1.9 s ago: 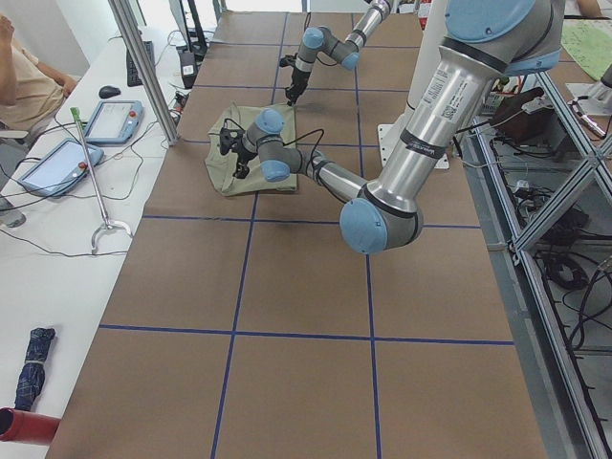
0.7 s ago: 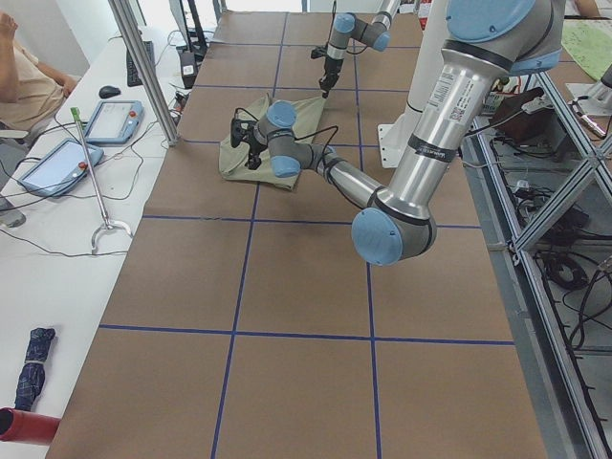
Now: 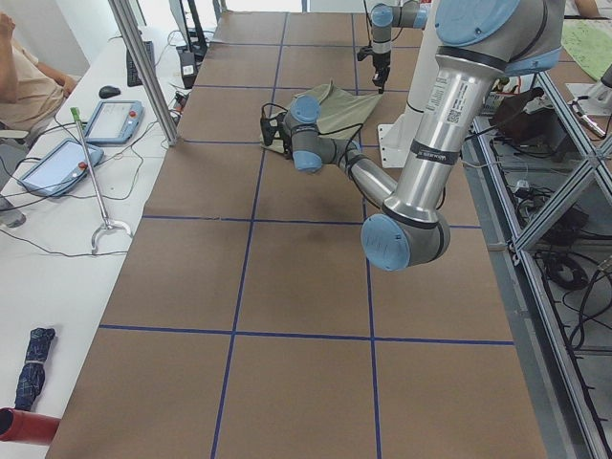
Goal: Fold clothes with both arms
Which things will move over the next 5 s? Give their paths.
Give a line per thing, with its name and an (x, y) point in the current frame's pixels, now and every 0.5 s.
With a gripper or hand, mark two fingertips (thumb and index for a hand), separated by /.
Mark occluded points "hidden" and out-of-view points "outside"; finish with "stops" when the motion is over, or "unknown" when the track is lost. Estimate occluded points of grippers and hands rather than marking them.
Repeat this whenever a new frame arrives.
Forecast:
olive green shirt: (318, 119) (320, 121) (321, 122) (321, 123) (320, 124) (319, 125) (308, 130) (295, 136) (283, 142) stops
hand on the left: (13, 25)/(7, 14) (15, 25)/(7, 14) (15, 26)/(8, 14) (15, 26)/(8, 14) (16, 26)/(8, 14) (16, 26)/(9, 14) (14, 28)/(7, 18) (11, 31)/(4, 22) (8, 34)/(2, 27) outside outside
robot's left gripper: (284, 154)/(279, 131) (301, 155)/(293, 133) (320, 169)/(311, 151) (322, 172)/(315, 158) (319, 168)/(317, 165) (312, 170)/(311, 170) (268, 166)/(268, 165) (224, 161)/(224, 160) (215, 158)/(215, 157) (213, 162)/(213, 161) (212, 159)/(212, 147)
robot's right gripper: (381, 95)/(381, 95) (387, 97)/(390, 92) (357, 94)/(368, 87) (340, 95)/(351, 90) (340, 96)/(351, 91) (339, 95)/(350, 91) (335, 92)/(346, 88) (330, 89)/(342, 86) (323, 89)/(336, 87) (310, 102)/(321, 99) (307, 112)/(313, 104)

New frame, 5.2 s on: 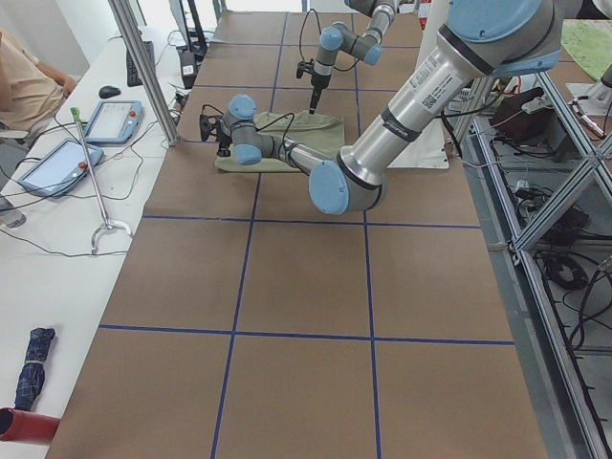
hand on the left: outside outside outside outside (3, 38)/(0, 32) (3, 39)/(1, 34) (24, 57)/(25, 56) (45, 76)/(49, 78) (60, 89)/(66, 95) (64, 91)/(69, 98) (67, 93)/(71, 101)
hand on the right: (65, 93)/(69, 97) (65, 93)/(69, 97) (65, 93)/(69, 97) (65, 93)/(69, 97) (65, 93)/(69, 97) (65, 92)/(69, 95) (59, 73)/(64, 76) (54, 55)/(59, 56) (49, 42)/(54, 41) (48, 40)/(50, 38) (47, 38)/(46, 34)
robot's right gripper: (312, 115)/(315, 104) (325, 120)/(320, 106) (332, 123)/(326, 110) (332, 129)/(326, 115) (334, 121)/(326, 108) (335, 106)/(328, 93) (322, 118)/(316, 104) (313, 128)/(307, 113) (307, 123)/(302, 108) (314, 103)/(308, 89) (295, 115)/(290, 99)

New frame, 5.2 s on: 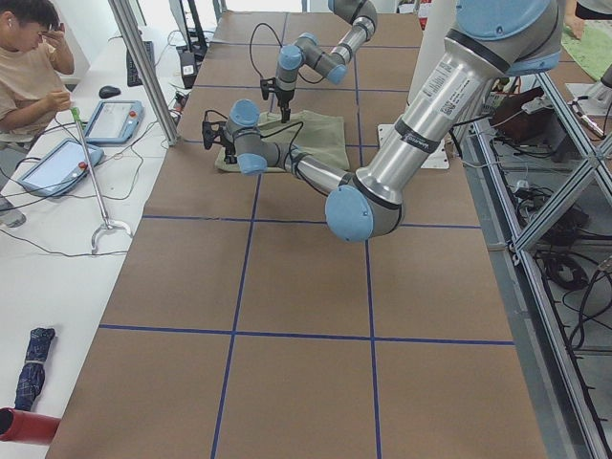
hand on the right: (47, 37)/(44, 32) (48, 37)/(45, 32) (48, 37)/(46, 32) (47, 35)/(45, 29) (45, 34)/(45, 28) (52, 53)/(53, 51) (58, 71)/(61, 75) (61, 80)/(65, 85) (62, 86)/(68, 90) (63, 89)/(71, 92) (66, 84)/(75, 86)
robot's left gripper: (227, 161)/(226, 148) (227, 163)/(226, 150) (227, 162)/(226, 149) (228, 156)/(227, 143) (229, 157)/(228, 144) (228, 158)/(227, 144) (228, 158)/(227, 145) (228, 158)/(227, 144) (228, 158)/(227, 145) (234, 161)/(233, 146) (282, 161)/(277, 146)
robot's right gripper: (285, 123)/(282, 108) (274, 129)/(272, 114) (265, 113)/(261, 98) (268, 112)/(268, 99) (295, 113)/(302, 103) (319, 118)/(329, 112) (330, 123)/(341, 118) (334, 124)/(343, 119) (338, 123)/(339, 123) (339, 121)/(340, 120) (342, 119)/(343, 118)

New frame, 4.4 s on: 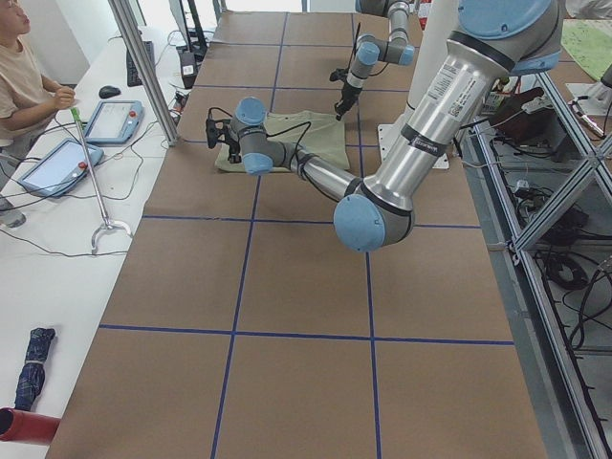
olive green shirt: (283, 142) (285, 142) (285, 142) (286, 142) (286, 142) (286, 142) (286, 142) (286, 142) (286, 141) (291, 141) (296, 140)
hand on the right: (63, 90)/(70, 94) (65, 86)/(74, 88) (72, 80)/(80, 79) (79, 74)/(87, 70) stops
robot's left gripper: (231, 159)/(229, 146) (269, 161)/(266, 146) (323, 167)/(316, 152) (342, 173)/(336, 160) (348, 173)/(342, 162) (349, 172)/(345, 163) (350, 172)/(347, 164) (351, 171)/(348, 165) (350, 167)/(350, 166) (359, 154)/(359, 153) (376, 138)/(376, 137)
robot's right gripper: (339, 121)/(339, 121) (342, 119)/(342, 118) (343, 118)/(343, 118) (343, 118)/(343, 118) (343, 118)/(343, 118) (343, 118)/(344, 118) (343, 118)/(344, 118) (343, 118)/(344, 118) (343, 118)/(344, 118) (349, 117)/(350, 116) (360, 106)/(361, 106)

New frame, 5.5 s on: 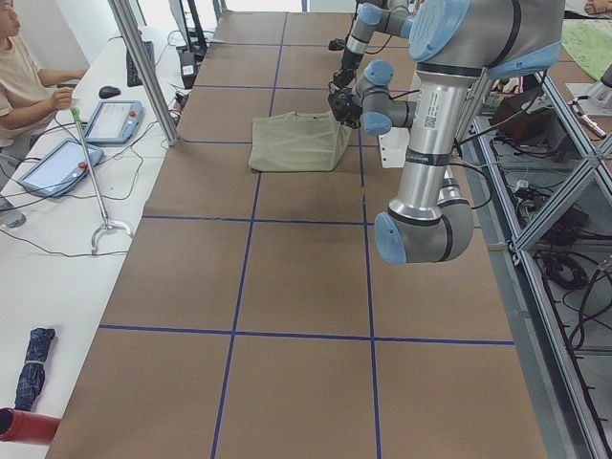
olive green shirt: (300, 139) (293, 139) (287, 140) stops
hand on the left: (70, 89)/(75, 94) (51, 68)/(57, 70) (34, 49)/(41, 49) (35, 50)/(41, 50) (35, 50)/(41, 51) (36, 51)/(41, 52) (36, 52)/(42, 52) (36, 52)/(42, 53) (35, 52)/(44, 54) (34, 52)/(46, 56) (41, 62)/(51, 67)
robot's left gripper: (341, 124)/(341, 123) (295, 133)/(295, 132) (278, 143)/(277, 143) (269, 150)/(269, 150) (262, 152)/(262, 152) (256, 157)/(255, 154) (239, 164)/(238, 154) (228, 166)/(229, 156) (210, 187)/(214, 176) (187, 221)/(194, 210) (192, 254)/(200, 241)
robot's right gripper: (336, 98)/(336, 98) (300, 100)/(301, 99) (278, 110)/(279, 110) (270, 114)/(271, 114) (265, 115)/(266, 115) (258, 115)/(262, 114) (242, 97)/(254, 91) (242, 89)/(253, 83) (255, 70)/(263, 64) (268, 37)/(270, 29) (276, 24)/(276, 15)

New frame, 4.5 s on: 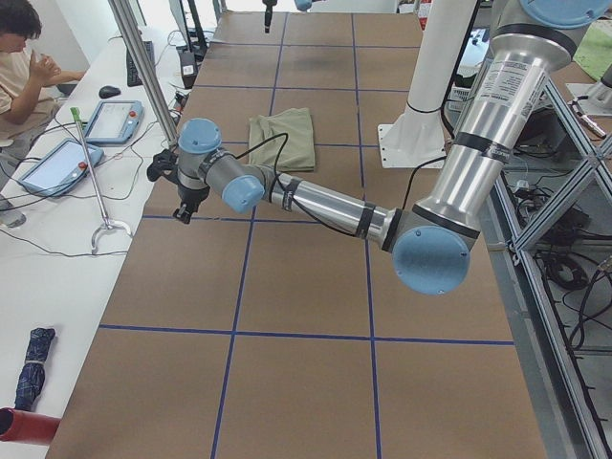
hand on the left: (33, 52)/(46, 56) (41, 63)/(52, 68) (48, 72)/(57, 78) (55, 77)/(62, 83) (57, 78)/(64, 84) (59, 78)/(65, 84) (37, 54)/(38, 53) (19, 35)/(15, 28) (39, 56)/(40, 56) (60, 78)/(65, 84) (67, 89)/(73, 95)
robot's left gripper: (186, 223)/(193, 212) (193, 256)/(202, 243) (203, 268)/(217, 239) (204, 271)/(220, 242) (222, 300)/(237, 270) (230, 308)/(244, 278) (224, 304)/(240, 275) (221, 303)/(237, 274) stops
robot's right gripper: (269, 36)/(270, 28) (276, 24)/(276, 15) (279, 25)/(280, 17) (281, 26)/(282, 18) (286, 25)/(288, 17) stops

